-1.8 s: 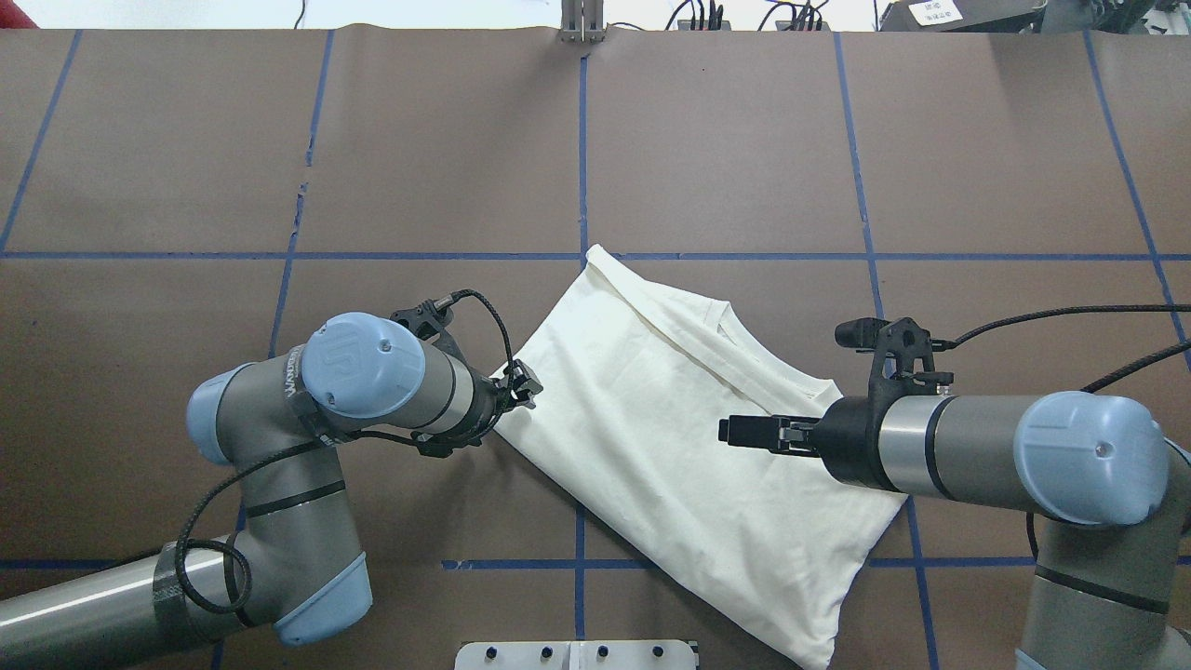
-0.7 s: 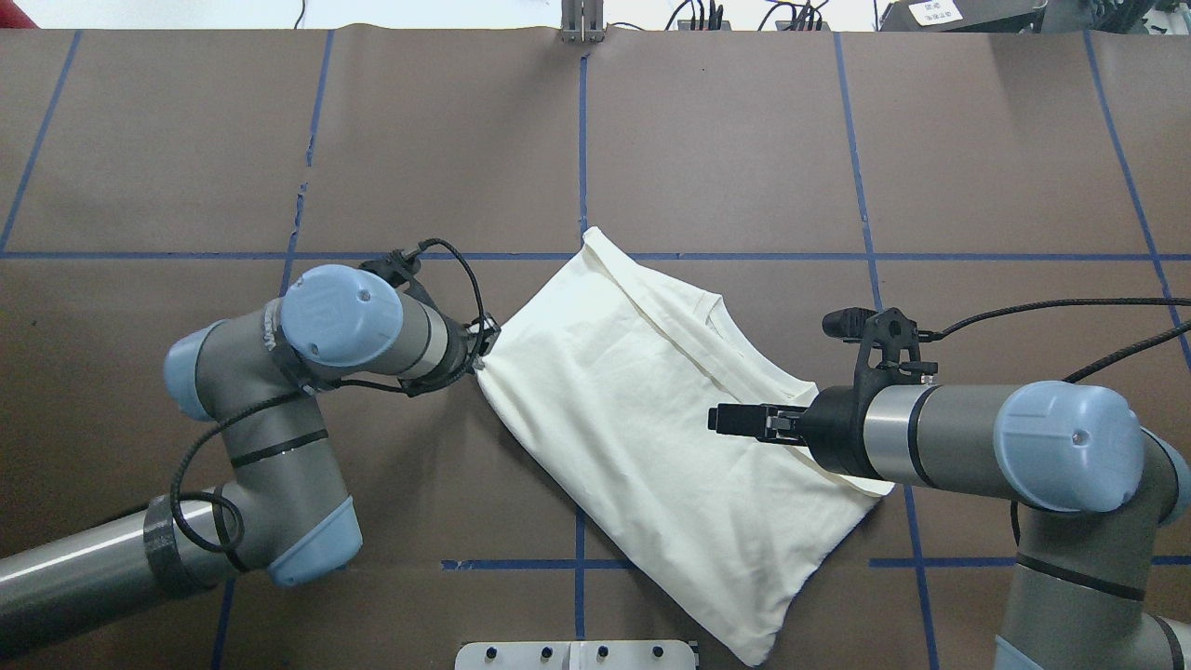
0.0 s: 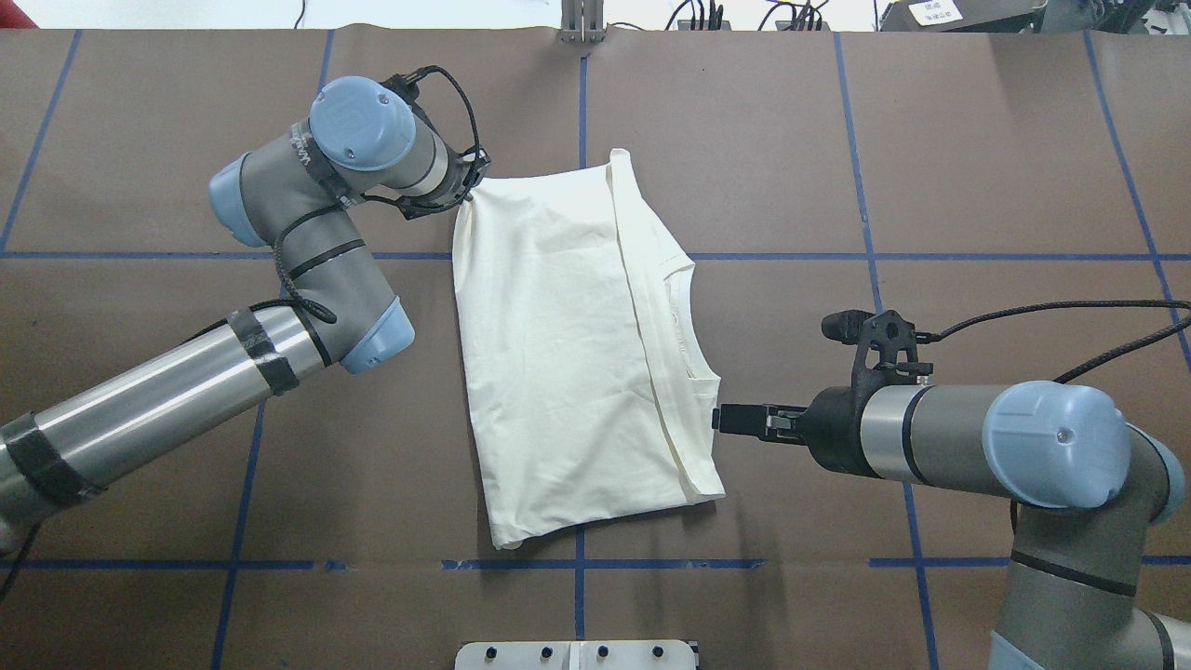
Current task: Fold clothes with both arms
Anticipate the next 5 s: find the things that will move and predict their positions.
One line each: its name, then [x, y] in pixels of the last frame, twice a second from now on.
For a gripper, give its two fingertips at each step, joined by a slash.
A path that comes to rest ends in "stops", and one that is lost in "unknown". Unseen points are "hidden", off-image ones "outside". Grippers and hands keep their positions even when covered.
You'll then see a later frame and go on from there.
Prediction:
cream-white garment: [579, 352] [576, 335] [575, 329] [575, 329] [575, 329] [575, 329] [575, 329] [575, 329] [576, 329] [578, 329] [587, 329]
robot's left gripper: [461, 201]/[464, 199] [484, 172]/[487, 171] [435, 162]/[476, 147] [383, 179]/[450, 163] [376, 203]/[449, 186] stops
robot's right gripper: [716, 418]/[780, 425] [716, 415]/[781, 422] [700, 400]/[764, 409] [655, 380]/[723, 386] [625, 387]/[696, 381] [639, 424]/[708, 412] [648, 442]/[716, 429] [653, 451]/[722, 438] [667, 455]/[736, 442] [687, 451]/[756, 437] [737, 433]/[808, 418]

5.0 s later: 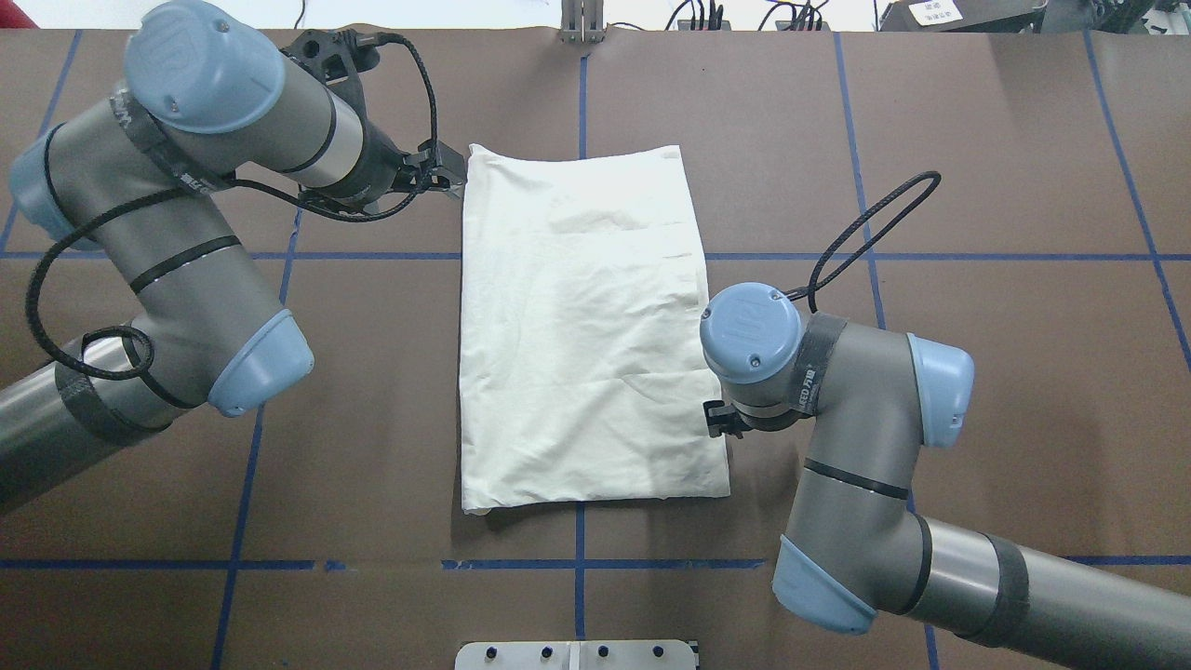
robot's left gripper: [380, 209]/[454, 192] [389, 244]/[461, 224] [433, 433]/[501, 400] [458, 519]/[518, 490] [460, 505]/[508, 481] [460, 498]/[501, 477] [476, 492]/[478, 491] [483, 497]/[486, 495] stops
robot's right gripper: [740, 431]/[811, 416] [712, 407]/[786, 392] [656, 397]/[730, 385] [643, 393]/[717, 383] [643, 391]/[717, 381] [643, 391]/[717, 381] [642, 390]/[716, 382] [631, 427]/[705, 440] [627, 459]/[694, 489] [642, 467]/[706, 501] [648, 472]/[712, 506]

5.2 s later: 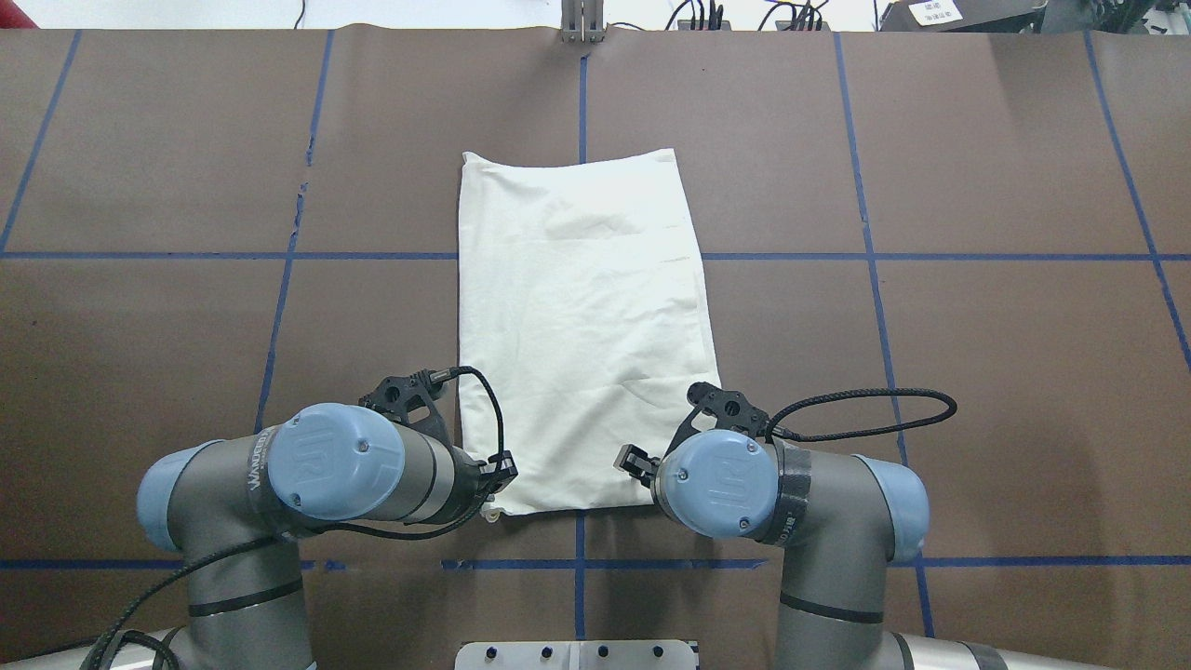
cream-white garment: [584, 337] [584, 337] [584, 337] [584, 337] [584, 337] [584, 337] [584, 337] [589, 366] [586, 417] [581, 381] [582, 338]
robot's left gripper: [485, 494]/[488, 493] [484, 493]/[487, 491] [484, 493]/[486, 491] [484, 493]/[487, 492] [484, 493]/[487, 492] [484, 493]/[487, 492] [484, 493]/[487, 492] [498, 516]/[500, 515] [499, 595]/[502, 594] [504, 499]/[507, 498] [489, 311]/[492, 310]
robot's right gripper: [643, 472]/[706, 505] [637, 470]/[700, 503] [642, 470]/[705, 503] [645, 471]/[706, 504] [646, 475]/[700, 504] [655, 489]/[671, 497] [662, 492]/[664, 493] [661, 512]/[663, 513] [654, 555]/[656, 555] [661, 445]/[663, 446] [640, 292]/[641, 294]

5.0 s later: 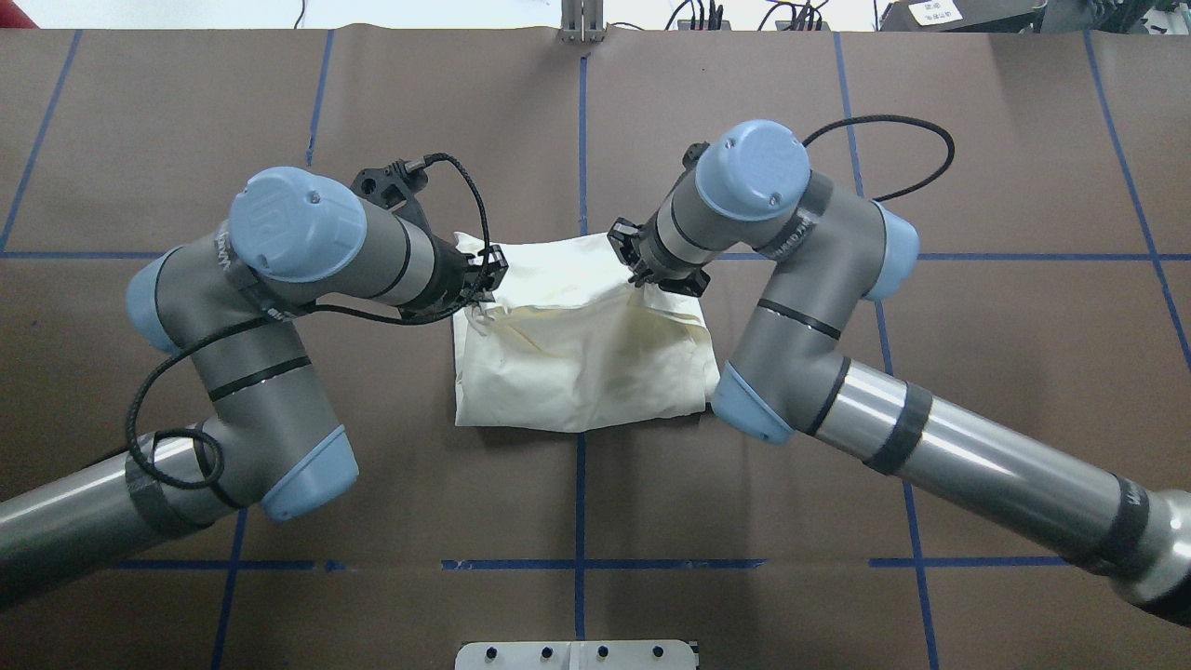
cream-white garment: [583, 335] [577, 304] [579, 301] [579, 300] [579, 300] [579, 300] [579, 300] [575, 301] stops
robot's left gripper: [487, 302]/[489, 301] [482, 252]/[485, 251] [441, 207]/[481, 182] [427, 227]/[480, 193] [492, 298]/[514, 281] [499, 318]/[500, 317] [498, 340]/[498, 339] [491, 357]/[491, 356] [484, 350]/[484, 350] [452, 299]/[471, 284] [305, 215]/[356, 181]
robot's right gripper: [637, 283]/[638, 284] [627, 236]/[630, 238] [634, 195]/[674, 218] [658, 153]/[717, 181] [752, 122]/[814, 143] [780, 117]/[843, 137] [782, 116]/[844, 136] [781, 116]/[844, 136] [783, 117]/[845, 137] [785, 117]/[847, 137] [844, 108]/[907, 127]

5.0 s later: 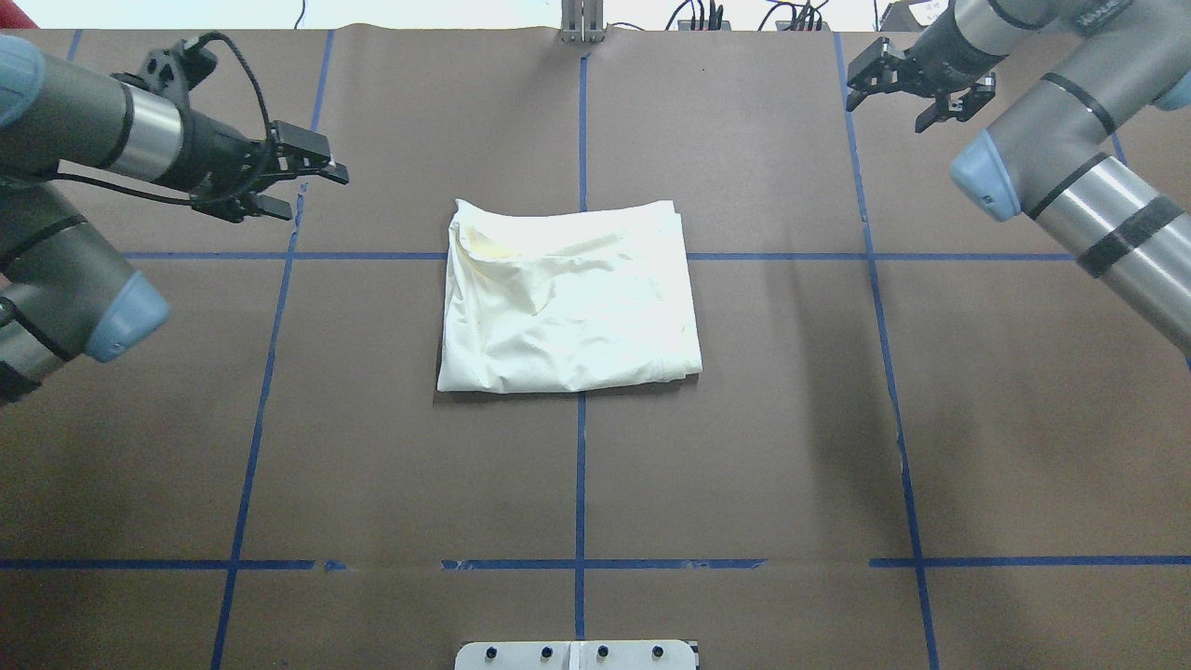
robot's left gripper: [287, 210]/[338, 178] [3, 151]/[67, 148] outside outside outside outside outside outside outside outside outside
robot's right gripper: [855, 107]/[918, 126] [1010, 118]/[1079, 120] [1155, 183]/outside [1182, 217]/outside outside outside outside outside stops

